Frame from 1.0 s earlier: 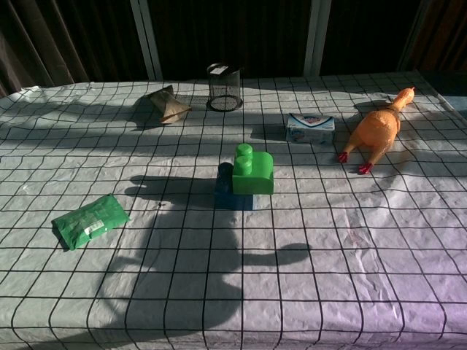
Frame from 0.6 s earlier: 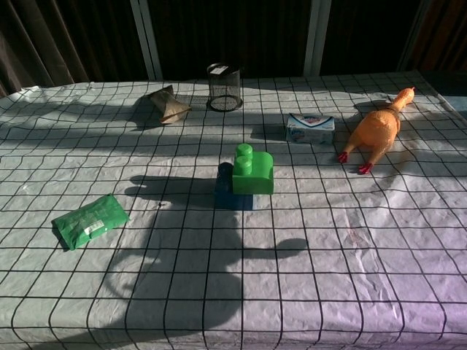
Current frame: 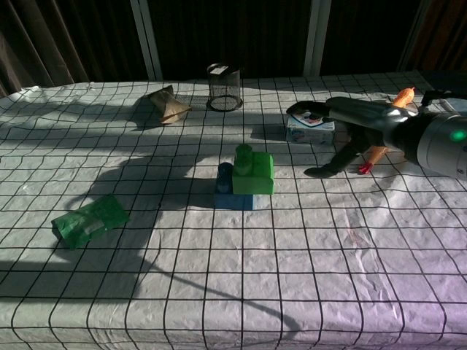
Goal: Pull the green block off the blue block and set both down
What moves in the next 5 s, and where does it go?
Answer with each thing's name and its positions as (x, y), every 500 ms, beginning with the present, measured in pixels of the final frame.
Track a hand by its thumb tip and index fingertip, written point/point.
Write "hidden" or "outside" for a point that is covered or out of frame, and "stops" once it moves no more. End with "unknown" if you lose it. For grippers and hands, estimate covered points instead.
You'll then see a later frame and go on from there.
green block: (253, 172) (253, 172) (252, 172) (250, 171) (245, 153) (246, 80) (190, 65) (147, 73) (138, 82) (138, 80) (155, 61)
blue block: (234, 188) (234, 188) (234, 188) (232, 186) (225, 168) (216, 100) (155, 85) (110, 91) (98, 94) (96, 92) (90, 70)
left hand: outside outside outside outside outside outside (44, 119)/(86, 68) (87, 128)/(101, 98) (109, 125)/(103, 106) (117, 119)/(96, 104) (105, 103)/(81, 91)
right hand: (305, 172)/(287, 112) (271, 179)/(259, 126) (255, 182)/(251, 145) (252, 181)/(251, 148) (248, 164)/(246, 130) (254, 89)/(255, 54) (200, 69)/(202, 41) (153, 77)/(160, 50) (144, 89)/(153, 58) (144, 88)/(154, 57) (163, 70)/(172, 43)

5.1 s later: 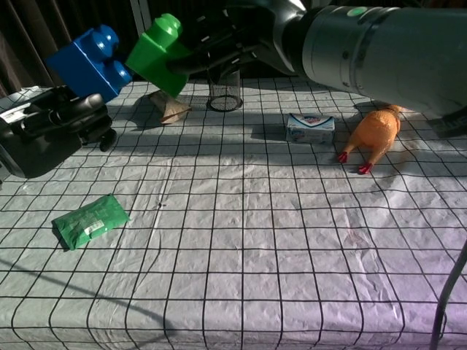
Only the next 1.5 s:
green block: (160, 57) (232, 51) (287, 124) (305, 180)
blue block: (89, 65) (61, 75) (66, 138) (89, 189)
left hand: (101, 99)/(77, 87) (72, 110)/(41, 93) (63, 169)/(47, 130) (74, 214)/(83, 164)
right hand: (167, 66)/(176, 39) (240, 57)/(248, 33) (294, 133)/(294, 102) (318, 179)/(304, 136)

